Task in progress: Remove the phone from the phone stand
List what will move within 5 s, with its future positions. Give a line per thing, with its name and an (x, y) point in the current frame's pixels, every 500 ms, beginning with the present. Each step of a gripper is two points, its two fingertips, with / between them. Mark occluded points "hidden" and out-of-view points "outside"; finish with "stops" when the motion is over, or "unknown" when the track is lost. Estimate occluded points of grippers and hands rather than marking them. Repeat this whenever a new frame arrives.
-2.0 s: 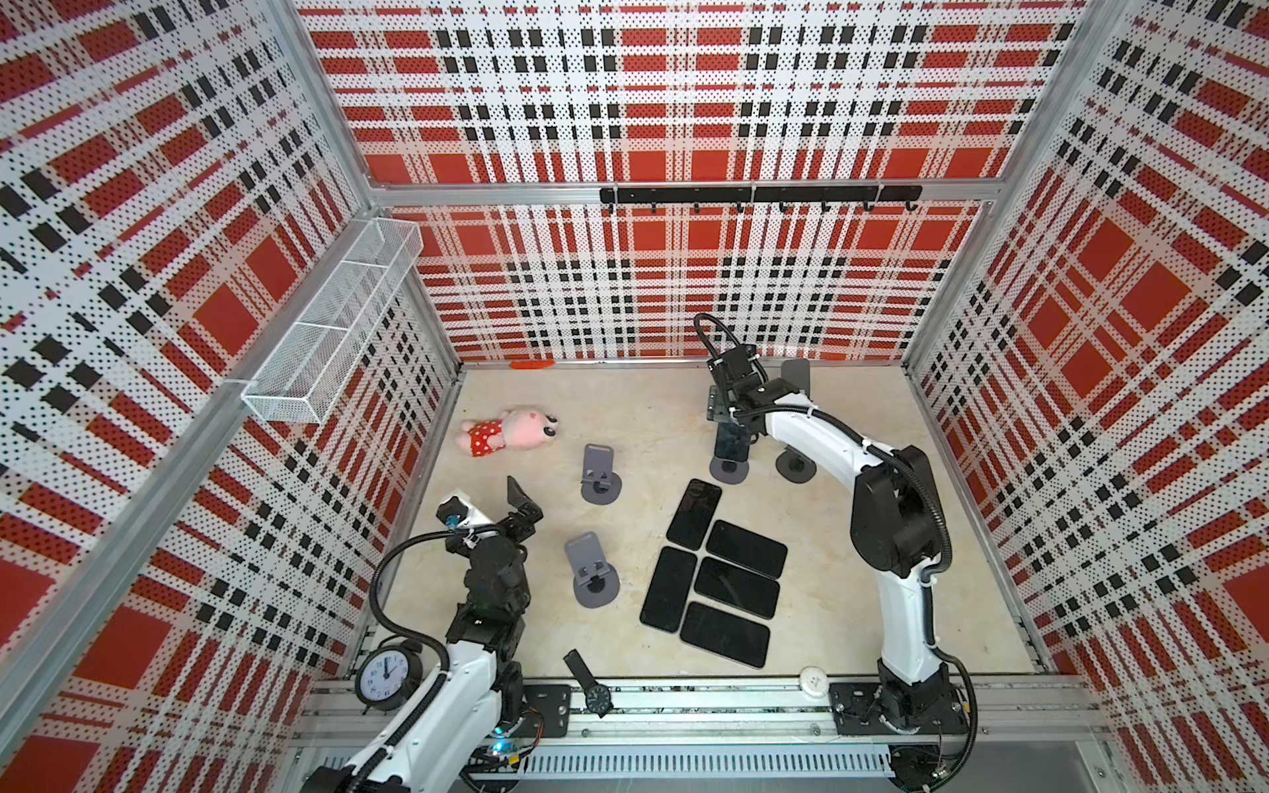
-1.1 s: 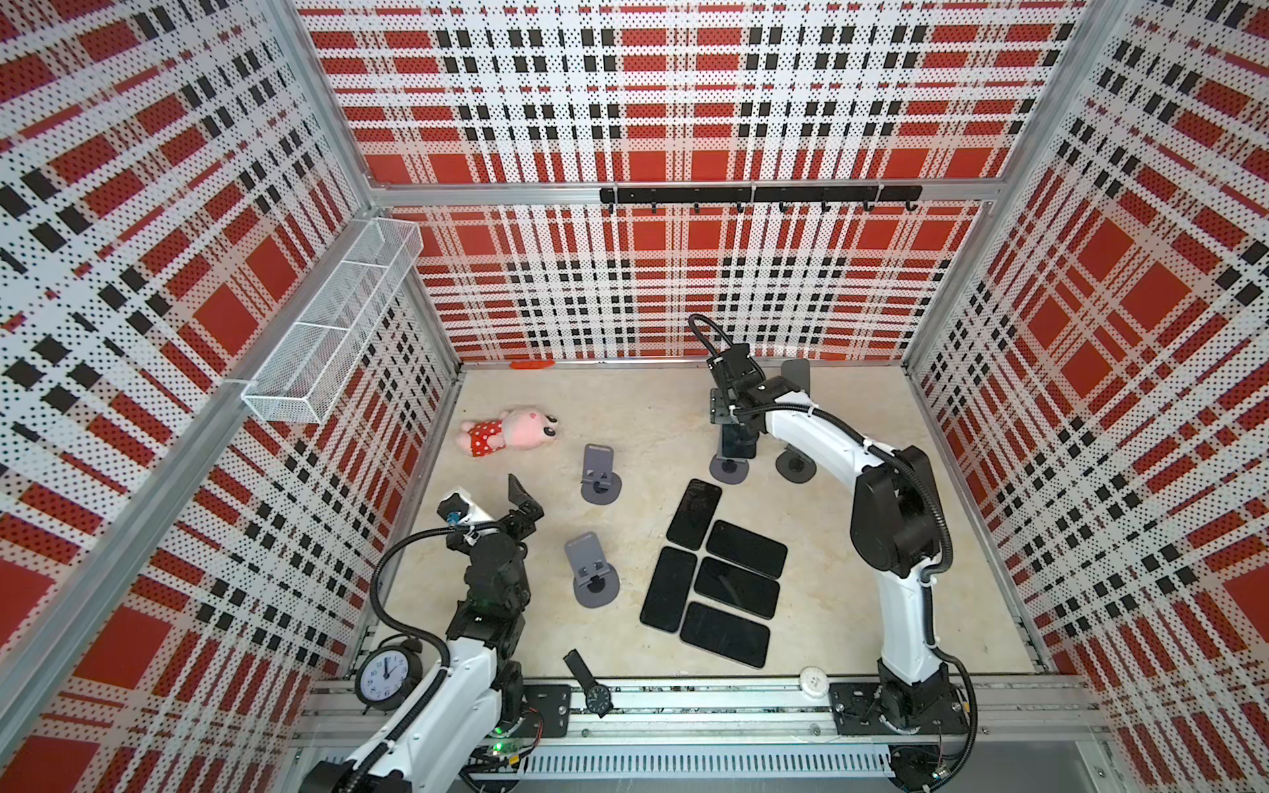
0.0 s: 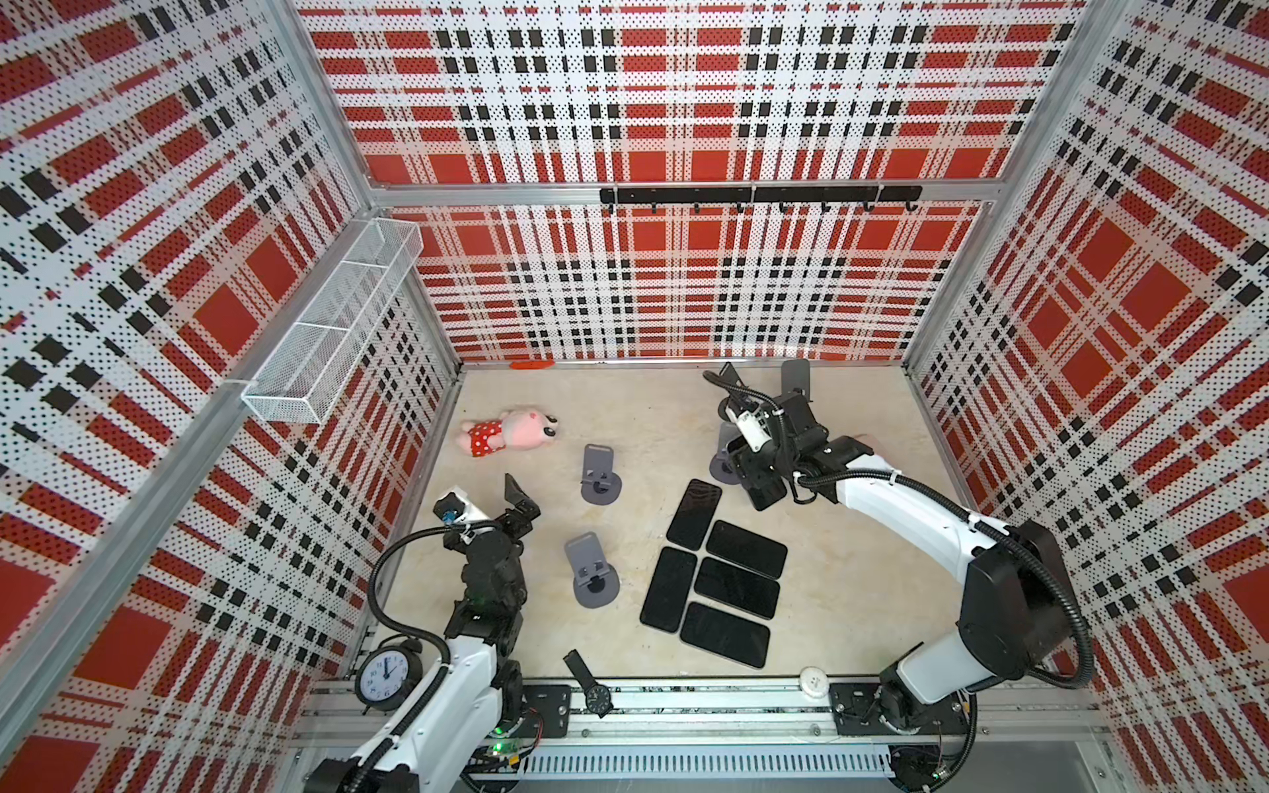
black smartphone: (755, 474) (753, 493) (761, 503) stops
robot's right gripper: (729, 462)/(759, 442) (728, 494)/(746, 464) (736, 511)/(751, 480) (740, 513)/(752, 482) (737, 520)/(748, 489) (736, 520)/(747, 489) (735, 522)/(745, 492) (734, 525)/(743, 494) (736, 524)/(745, 493) (727, 503)/(740, 468) (760, 442)/(809, 410)

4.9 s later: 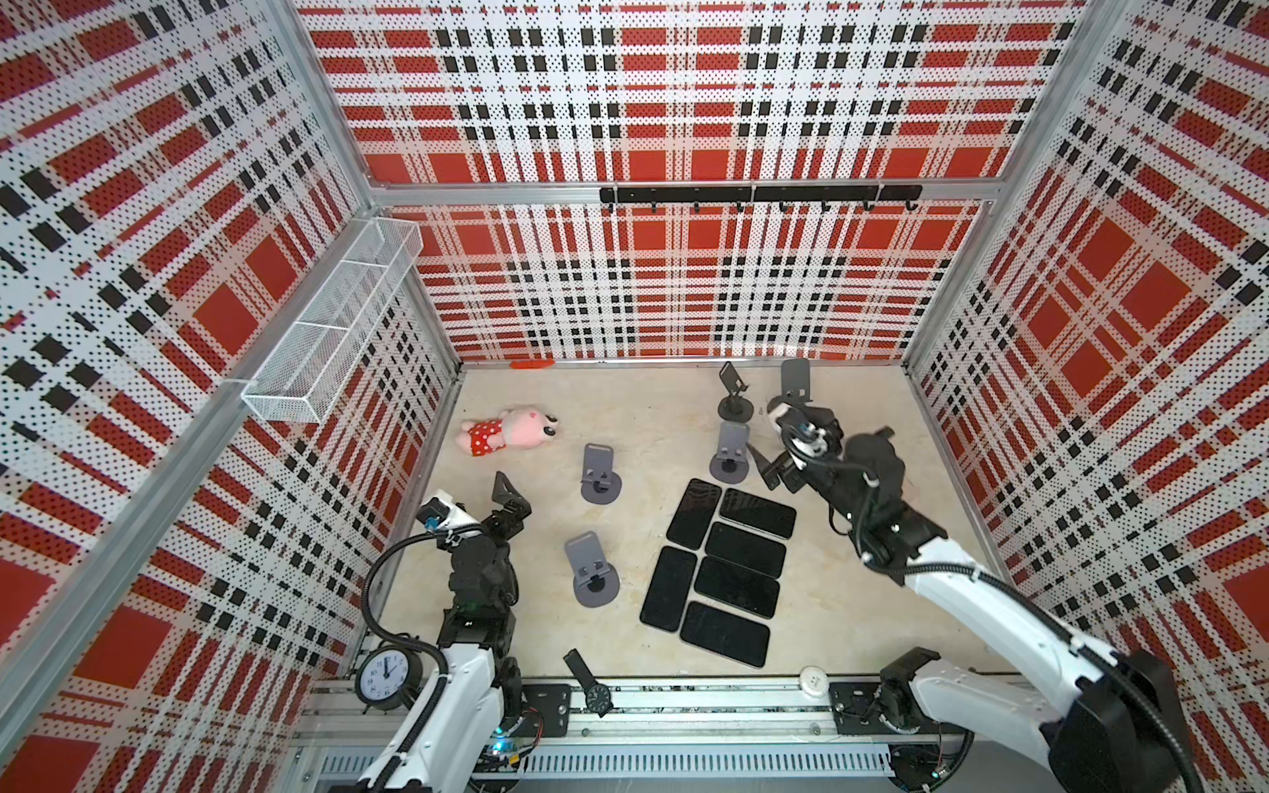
robot's left gripper: (459, 505)/(500, 475) (461, 499)/(507, 472) (472, 477)/(522, 458) (484, 473)/(535, 461) stops
robot's right gripper: (749, 445)/(793, 408) (846, 443)/(904, 451) (856, 470)/(909, 485) (849, 452)/(901, 464) (847, 460)/(898, 471) (848, 460)/(900, 470) (823, 462)/(872, 460) (825, 461)/(874, 461) (816, 462)/(863, 453) (835, 456)/(883, 459) (852, 451)/(901, 461)

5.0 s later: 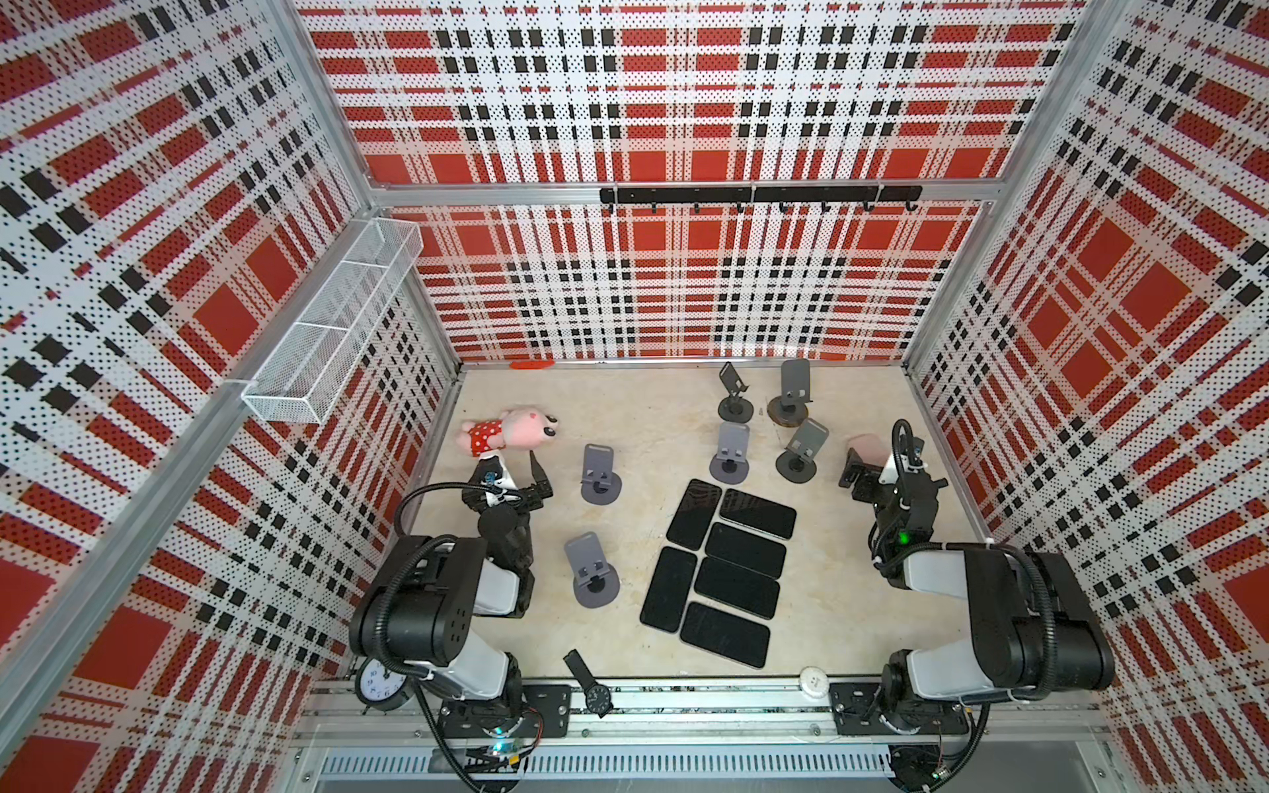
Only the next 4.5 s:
robot's left gripper: (481, 466)/(533, 454) (476, 439)/(533, 431) (492, 445)/(547, 442) (496, 451)/(549, 448) stops
robot's right gripper: (852, 451)/(901, 461) (844, 436)/(893, 439) (790, 470)/(832, 452) (813, 474)/(864, 461) (820, 477)/(869, 470) (825, 472)/(874, 467) (825, 468)/(874, 464) (825, 468)/(874, 464) stops

